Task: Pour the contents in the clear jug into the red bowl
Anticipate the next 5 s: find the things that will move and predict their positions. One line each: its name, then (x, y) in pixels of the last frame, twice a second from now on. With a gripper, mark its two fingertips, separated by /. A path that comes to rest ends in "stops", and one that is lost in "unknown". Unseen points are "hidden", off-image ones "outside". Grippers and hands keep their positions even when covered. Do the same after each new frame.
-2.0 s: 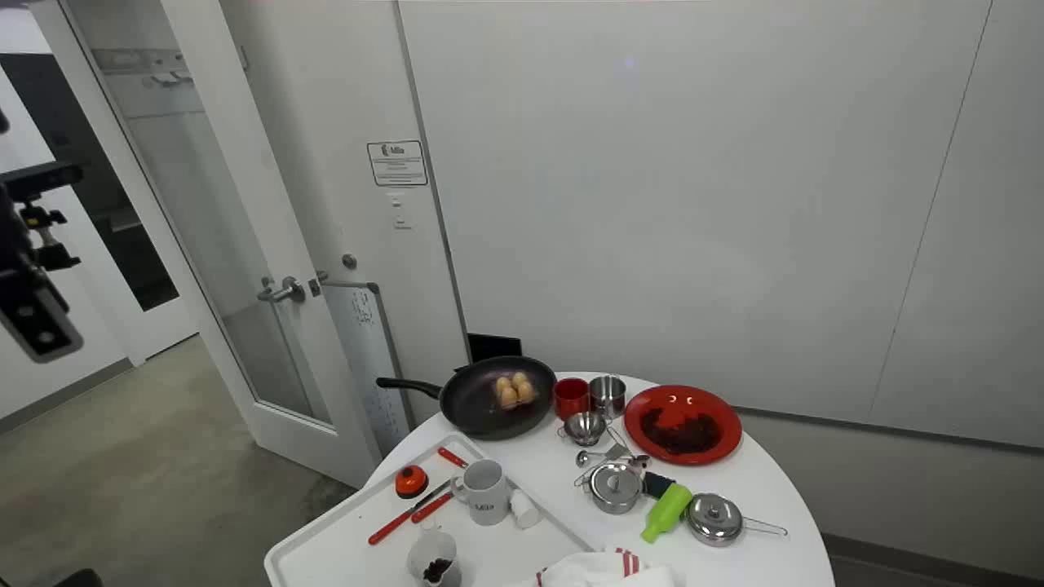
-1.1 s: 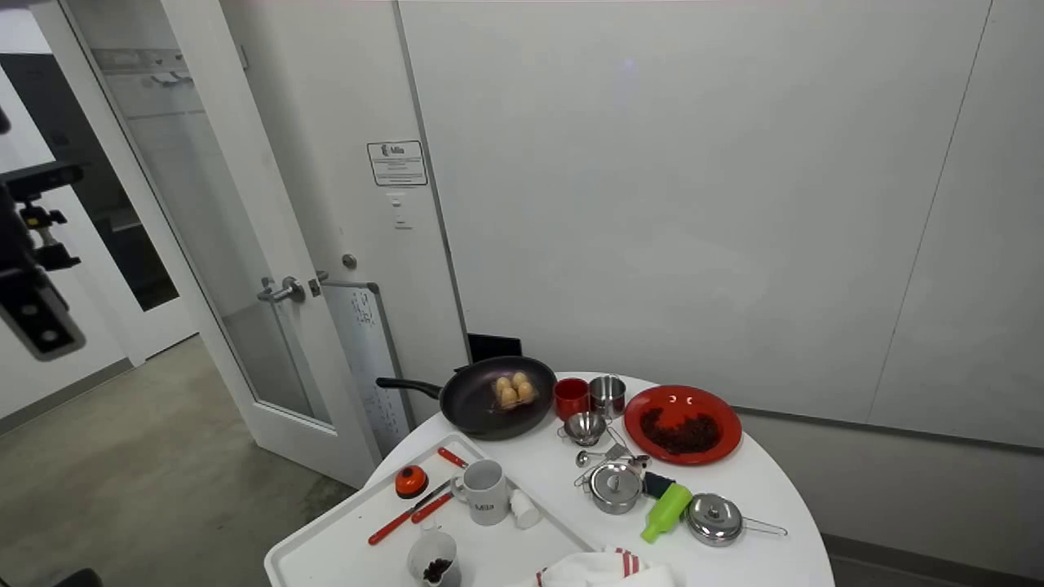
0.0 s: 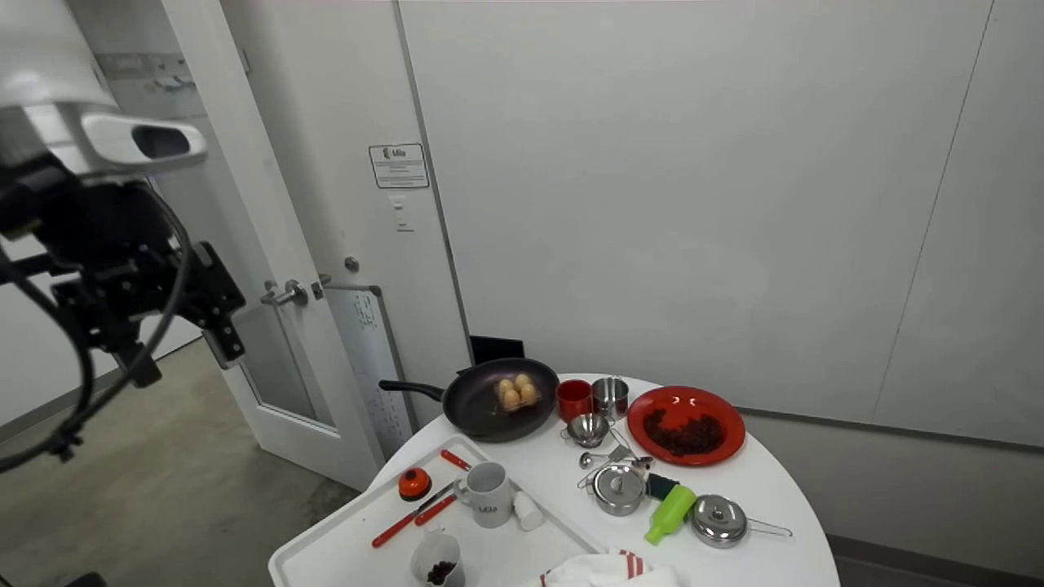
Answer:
gripper: (249, 361)/(174, 379) (294, 416)/(221, 436) (315, 423)/(242, 441) (324, 424)/(252, 441) (363, 418)/(302, 435) (416, 434)/(363, 459) (452, 463)/(404, 488) (469, 494)/(421, 516) (464, 513)/(417, 533) (464, 521)/(418, 541) (453, 530)/(422, 544)

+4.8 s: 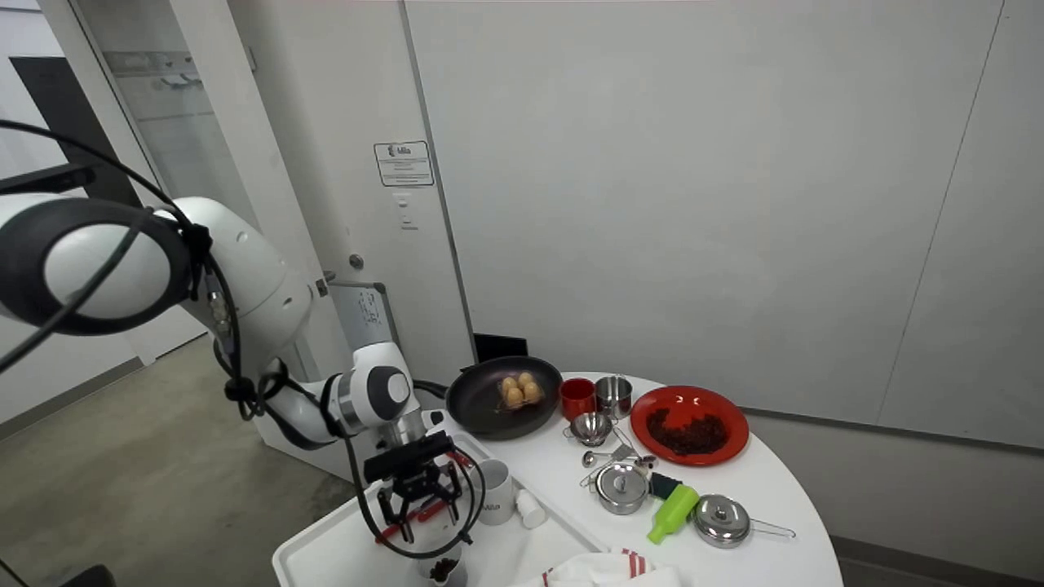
clear measuring jug: (439, 561) (437, 562) (440, 547) (443, 531) (432, 536) (429, 536) (439, 527) (441, 514) (433, 499) (431, 511) (440, 508)
gripper: (459, 524)/(419, 542) (445, 537)/(430, 543) (446, 532)/(433, 537) (454, 502)/(440, 507) (445, 507)/(430, 511) (444, 501)/(428, 504) (455, 493)/(439, 495) (459, 477)/(444, 478) (450, 453)/(435, 453) (442, 473)/(426, 473) (457, 470)/(441, 468)

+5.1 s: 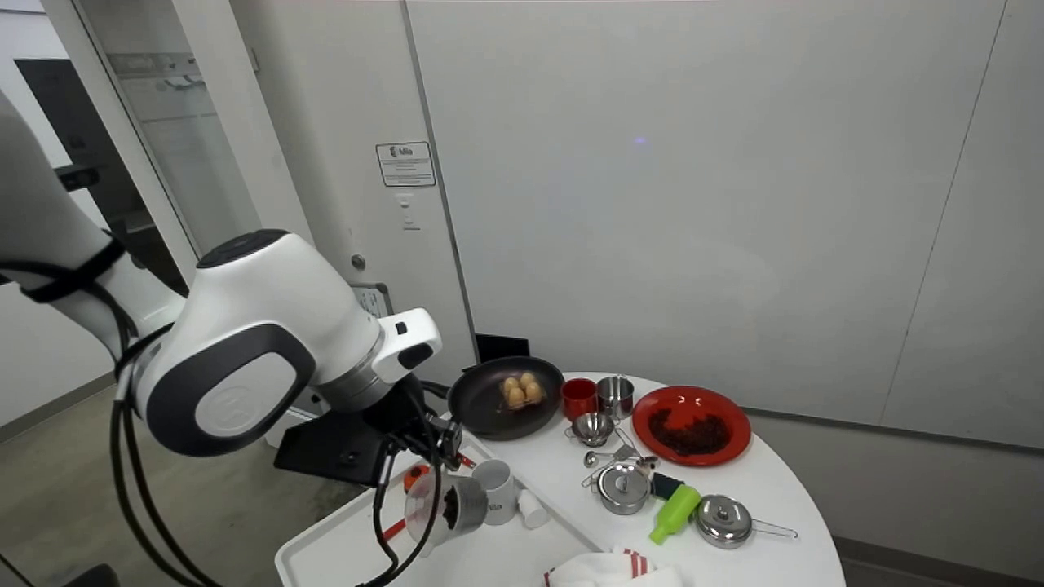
clear measuring jug: (444, 505) (444, 498) (433, 490) (440, 508) (461, 517) (481, 526) (497, 538) (499, 558) (486, 558) (467, 547) (476, 578)
gripper: (459, 465)/(444, 463) (458, 455)/(444, 452) (445, 448)/(431, 445) (456, 469)/(442, 465) (494, 502)/(480, 496) (495, 506)/(483, 501) (508, 499)/(498, 490) (509, 522)/(502, 510) (489, 523)/(485, 512) (467, 509)/(463, 499) (478, 550)/(476, 538)

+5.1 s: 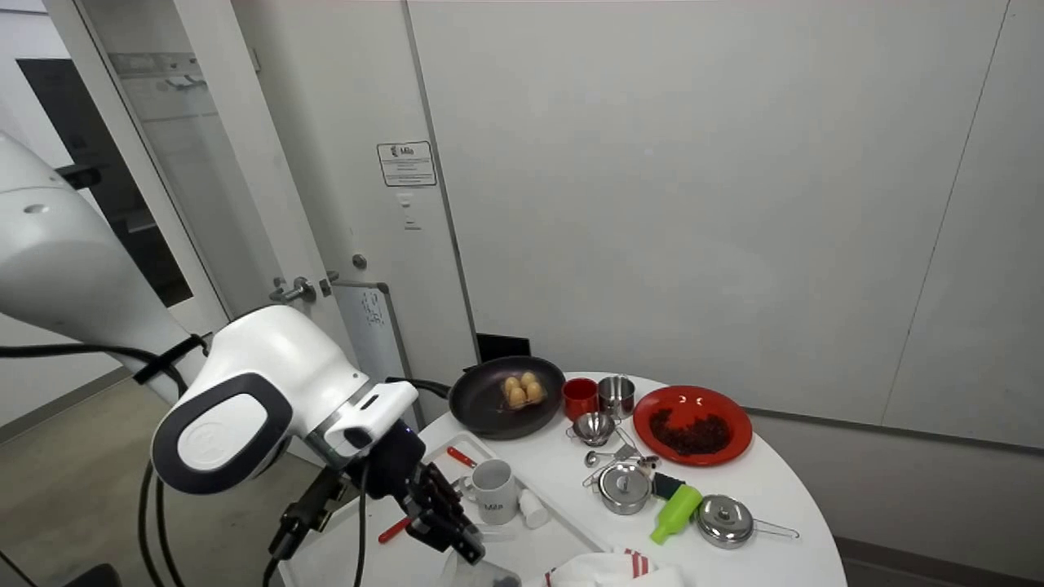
gripper: (480, 557)/(479, 545) outside/(479, 577) outside/(479, 579) outside/(479, 578) outside outside outside outside outside outside outside

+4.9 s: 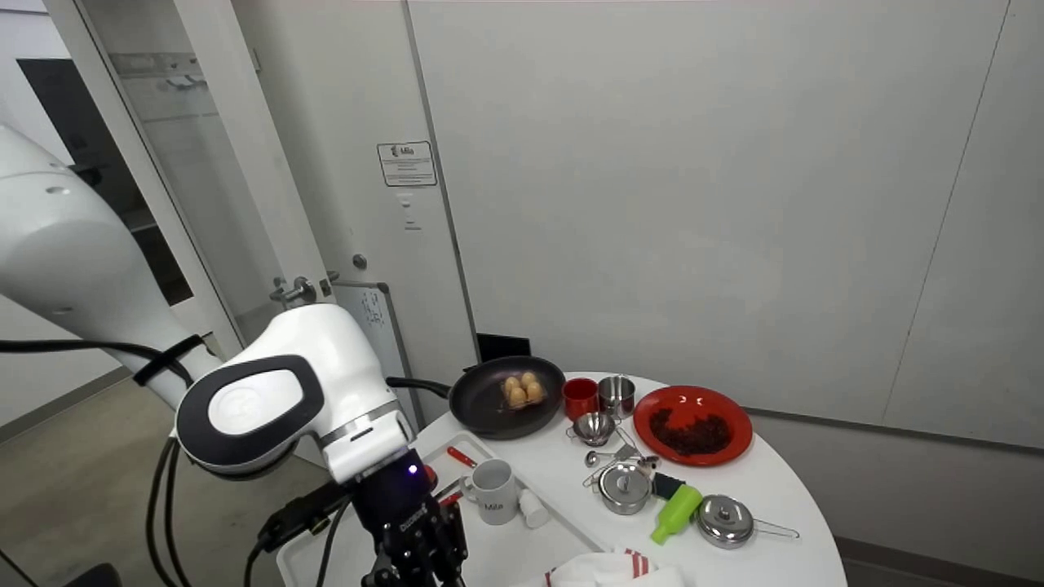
gripper: outside outside outside outside outside (472, 534)/(486, 525) (480, 512)/(493, 505) (480, 512)/(493, 505) (477, 511)/(491, 505) stops

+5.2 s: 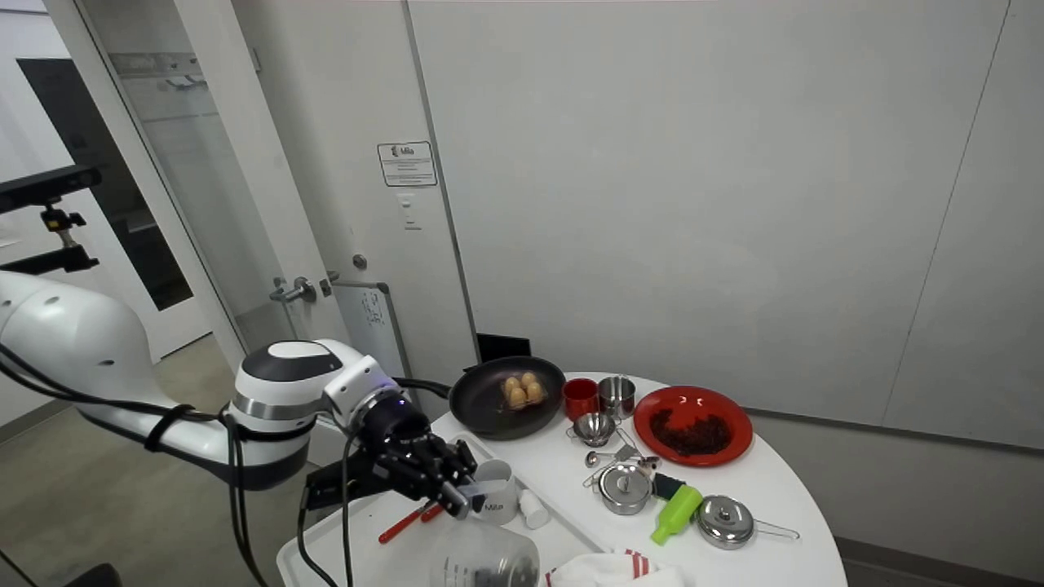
clear measuring jug: (485, 561) (479, 560) (478, 562) (483, 563) (499, 563) (504, 567) (498, 562) (483, 559) (452, 553) (413, 556) (391, 566)
gripper: (467, 510)/(483, 504) (462, 509)/(479, 503) (461, 509)/(478, 504) (465, 512)/(480, 507) (484, 516)/(495, 510) (493, 525)/(500, 519) (496, 523)/(498, 517) (487, 523)/(485, 516) (461, 518)/(457, 511) (429, 530)/(422, 522) (407, 529)/(400, 522)

